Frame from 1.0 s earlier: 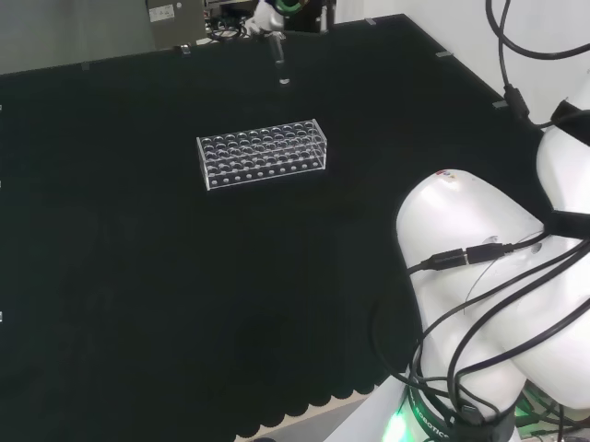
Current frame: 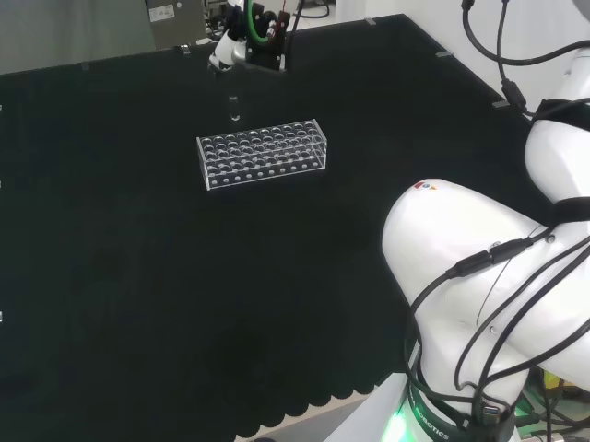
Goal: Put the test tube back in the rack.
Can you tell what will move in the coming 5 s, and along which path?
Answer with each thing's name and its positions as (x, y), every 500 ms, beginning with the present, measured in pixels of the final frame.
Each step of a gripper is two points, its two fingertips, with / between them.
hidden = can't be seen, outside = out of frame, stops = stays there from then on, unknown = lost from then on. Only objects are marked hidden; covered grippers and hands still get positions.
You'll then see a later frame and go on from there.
clear test tube: (232, 96) (238, 105) (243, 112) (243, 118) (244, 124) (244, 129) (245, 136) (245, 142) stops
robot gripper: (218, 75)/(236, 71) (223, 84)/(242, 80) (230, 92)/(248, 88) (230, 98)/(248, 94) (230, 103)/(248, 100) (230, 109)/(249, 105) (231, 116)/(249, 112) (232, 122)/(250, 119) stops

